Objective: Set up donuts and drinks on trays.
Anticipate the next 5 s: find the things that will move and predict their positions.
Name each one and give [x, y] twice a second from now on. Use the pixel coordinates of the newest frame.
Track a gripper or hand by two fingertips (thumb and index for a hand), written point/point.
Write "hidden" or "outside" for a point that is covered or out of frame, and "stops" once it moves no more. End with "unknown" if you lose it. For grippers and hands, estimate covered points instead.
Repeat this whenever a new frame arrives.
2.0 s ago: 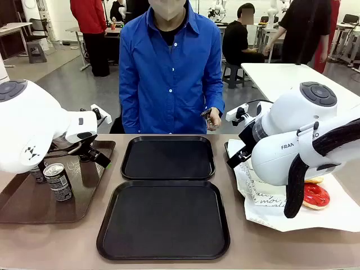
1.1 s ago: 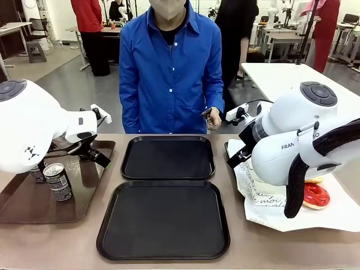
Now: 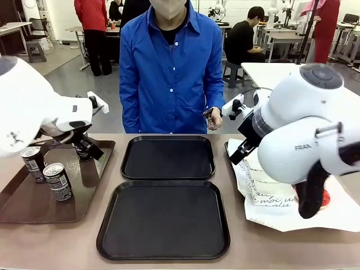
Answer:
metal tongs: [209, 116] [210, 116] [210, 116] [214, 116] [219, 117] [260, 120] [302, 123] [312, 129] [301, 121] [294, 113] [274, 114]
chocolate-glazed donut: hidden [286, 157] [286, 157] [286, 157] [286, 157] [286, 157] [286, 157] [285, 156] [280, 148] [274, 130] [274, 113]
hand on the left: outside outside outside outside outside outside outside outside outside [143, 122]/[141, 125] [192, 129]/[195, 134]
hand on the right: [213, 116]/[217, 124] [214, 116]/[218, 124] [214, 116]/[218, 124] [219, 117]/[222, 124] [223, 117]/[227, 124] [263, 117]/[268, 127] [302, 117]/[310, 129] [310, 124]/[316, 137] [300, 116]/[304, 126] [294, 107]/[299, 116] [270, 110]/[275, 120]
robot's left gripper: [99, 159]/[81, 144] [70, 167]/[52, 148] [77, 162]/[59, 147] [41, 118]/[41, 128] [4, 114]/[5, 139] outside outside outside outside outside outside
robot's right gripper: [253, 144]/[235, 161] [302, 146]/[282, 170] [297, 155]/[277, 170] [329, 152]/[325, 141] [356, 151]/[359, 124] outside outside stops

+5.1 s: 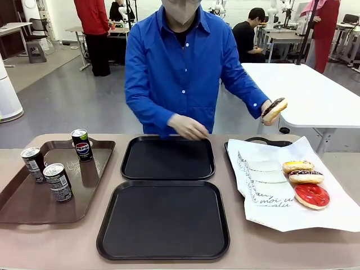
metal tongs: [269, 114] [261, 112] [253, 107] [200, 109] [190, 116] [211, 103] [216, 103] [217, 106] [218, 108] [213, 109] [207, 110]
chocolate-glazed donut: [274, 110] [265, 107] [249, 102] [172, 103] [163, 121] [157, 130] [170, 162] [187, 200] [197, 224] stops
white paper box with lettering: [256, 161] [255, 161] [225, 137] [166, 124] [162, 130] [160, 139] [172, 171] [188, 208] [197, 231] stops
hand on the left: [204, 131]/[208, 136] [242, 150]/[245, 161] [214, 127]/[218, 137] [154, 115]/[157, 123] [152, 118]/[154, 127] [146, 125]/[147, 135] [157, 155]/[155, 168] [173, 190]/[167, 207] [169, 176]/[163, 188] [139, 126]/[137, 130] [124, 132]/[122, 136]
hand on the right: [264, 111]/[269, 122] [255, 110]/[261, 120] [255, 105]/[253, 117] [207, 108]/[203, 113] [195, 112]/[192, 120] [215, 108]/[209, 118] [217, 107]/[214, 118] [215, 107]/[215, 118] [213, 108]/[215, 118] [209, 109]/[211, 118] [202, 108]/[204, 118]
robot's left gripper: outside [44, 144]/[16, 148] [61, 169]/[33, 167] [61, 169]/[33, 168] [62, 168]/[35, 167] [65, 174]/[38, 171] [70, 176]/[43, 173] [71, 178]/[43, 174] [68, 180]/[46, 178] [62, 182]/[53, 181] [64, 183]/[47, 182]

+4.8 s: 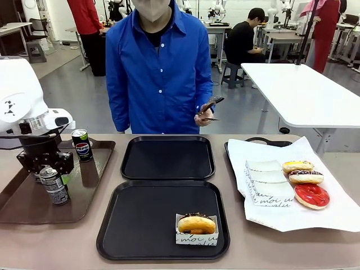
black Pepsi can: [55, 185] [53, 183] [32, 156] [28, 153] [39, 158] [73, 173] [71, 176] [69, 179] [65, 182] [57, 184] [51, 186]
metal tongs: [209, 110] [205, 109] [207, 111] [221, 112] [238, 111] [244, 110] [249, 111] [253, 111] [263, 114] [296, 125] [320, 132]
white paper box with lettering: [264, 170] [264, 170] [264, 170] [264, 170] [264, 170] [256, 167] [219, 152] [182, 137] [153, 125] [153, 123] [155, 122]
hand on the left: [124, 132]/[122, 136] outside outside [142, 125]/[139, 128] [191, 136]/[189, 141] [242, 156]/[236, 161] [208, 141]/[202, 148] [174, 126]/[168, 135] [147, 113]/[141, 124] [148, 112]/[143, 122] [150, 111]/[145, 120]
hand on the right: [204, 109]/[206, 119] [200, 108]/[202, 118] [201, 110]/[204, 119] [213, 111]/[216, 120] [229, 109]/[231, 119] [236, 107]/[237, 117] [241, 108]/[243, 118] [247, 109]/[250, 119] [258, 112]/[262, 122] [293, 121]/[300, 132] [318, 126]/[328, 138]
robot's left gripper: [57, 183]/[55, 183] [63, 180]/[45, 179] [43, 150]/[23, 149] [40, 149]/[20, 148] [50, 152]/[31, 149] [94, 179]/[78, 170] [131, 183]/[118, 173] [142, 183]/[129, 173] [69, 184]/[58, 171] [60, 187]/[50, 172] [60, 188]/[50, 173]

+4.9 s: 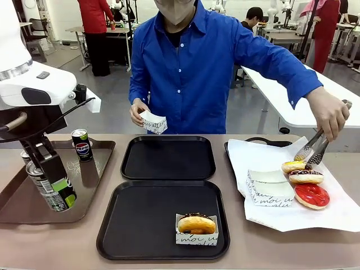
black Pepsi can: [51, 186] [51, 186] [75, 175] [105, 165] [115, 165] [126, 165] [108, 160] [84, 153] [83, 153] [94, 161] [121, 184]
metal tongs: [323, 134] [307, 127] [297, 127] [272, 110] [247, 104] [223, 99] [226, 95] [236, 91] [228, 91] [217, 93] [216, 94]
yellow-glazed donut: [296, 168] [289, 161] [285, 161] [250, 130] [219, 132] [188, 134] [188, 157] [196, 185] [197, 191] stops
white paper box with lettering: [154, 122] [159, 123] [159, 121] [164, 128] [171, 136] [179, 143] [186, 165] [194, 192] [195, 197] stops
hand on the left: [150, 111]/[143, 120] [154, 112]/[149, 121] [152, 111]/[149, 120] [156, 116]/[154, 126] [161, 124]/[160, 134] [167, 132]/[167, 141] [171, 149]/[170, 160] [175, 168]/[171, 181] [154, 152]/[150, 161] [131, 132]/[128, 136] outside
hand on the right: [321, 128]/[331, 141] [307, 119]/[315, 129] [296, 117]/[304, 126] [276, 101]/[281, 107] [252, 99]/[256, 107] [228, 98]/[231, 106] [228, 95]/[231, 104] [235, 92]/[239, 102] [224, 94]/[229, 102] [212, 96]/[218, 103] [211, 97]/[217, 104]
robot's left gripper: [60, 188]/[50, 173] [60, 188]/[50, 173] [86, 177]/[74, 164] [114, 167]/[102, 157] [129, 169]/[117, 160] [132, 168]/[119, 159] [141, 171]/[129, 163] [92, 149]/[79, 138] [91, 160]/[79, 149] [103, 157]/[91, 147] [128, 186]/[116, 177]

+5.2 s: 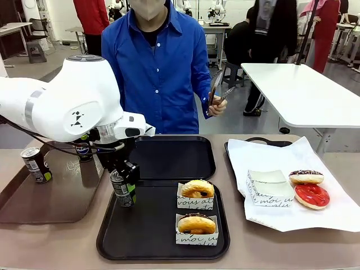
metal tongs: [218, 94] [228, 105] [272, 118] [292, 127] [311, 137] [324, 143] [311, 129] [287, 116] [253, 117] [249, 115] [245, 113]
dark-glazed donut with white sprinkles: [306, 177] [306, 177] [306, 177] [305, 176] [304, 175] [302, 173] [293, 159] [277, 128] [263, 115] [261, 110] [259, 106]
white paper box with lettering: [267, 182] [267, 182] [267, 182] [267, 182] [267, 182] [267, 182] [267, 182] [267, 182] [267, 182] [264, 178] [260, 174]
hand on the left: outside outside outside outside outside outside outside [145, 130]/[142, 136] [172, 124]/[174, 131] [206, 142]/[207, 151] [240, 159]/[240, 171]
hand on the right: [212, 97]/[219, 105] [220, 105]/[227, 114] [268, 110]/[276, 118] [288, 121]/[296, 130] [308, 132]/[317, 142] [322, 138]/[331, 148] [309, 124]/[318, 133] [284, 113]/[291, 118] [244, 116]/[249, 121] [241, 114]/[246, 119] [237, 112]/[243, 117]
robot's left gripper: [131, 189]/[118, 181] [133, 193]/[118, 184] [136, 188]/[117, 176] [121, 175]/[100, 161] [105, 174]/[83, 159] [108, 175]/[87, 159] [102, 166]/[79, 152] [30, 129]/outside [21, 130]/outside [24, 131]/outside [34, 136]/[5, 136]

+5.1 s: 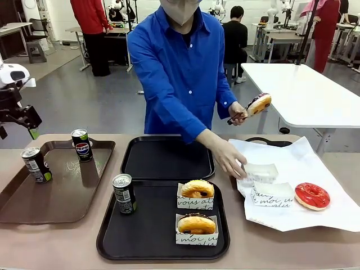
black Pepsi can: [36, 165] [36, 165] [36, 165] [36, 165] [36, 165] [36, 165] [36, 165] [35, 164] [17, 144] [27, 137] [46, 133]
metal tongs: [245, 113] [222, 109] [199, 105] [188, 109] [196, 108] [213, 103] [226, 99] [220, 101] [208, 100] [212, 101] [219, 101]
dark-glazed donut with white sprinkles: [258, 105] [217, 100] [175, 94] [159, 109] [164, 126] [180, 143] [192, 156] stops
white paper box with lettering: [259, 173] [211, 150] [162, 128] [154, 125] [164, 135] [180, 151] [192, 163] stops
hand on the left: [246, 163]/[246, 175] [199, 139]/[199, 150] [152, 116]/[152, 125] [144, 112]/[143, 121] [153, 123]/[153, 132] [167, 140]/[169, 149] [173, 148]/[175, 157] [143, 118]/[140, 123] outside outside outside
hand on the right: [236, 112]/[242, 117] [220, 108]/[221, 114] [203, 105]/[201, 111] [192, 106]/[190, 113] [196, 105]/[196, 112] [209, 103]/[213, 110] [219, 102]/[225, 108] [214, 103]/[220, 112] [203, 103]/[209, 112] [206, 104]/[212, 112] [213, 104]/[219, 113]
robot's left gripper: [35, 138]/[6, 137] [39, 150]/[11, 149] [42, 154]/[14, 154] [44, 159]/[16, 159] [48, 162]/[21, 162] [40, 164]/[33, 164] [41, 162]/[33, 162] [39, 161]/[33, 161] [27, 137]/[8, 137] [21, 135]/[2, 135] [22, 136]/[2, 135]

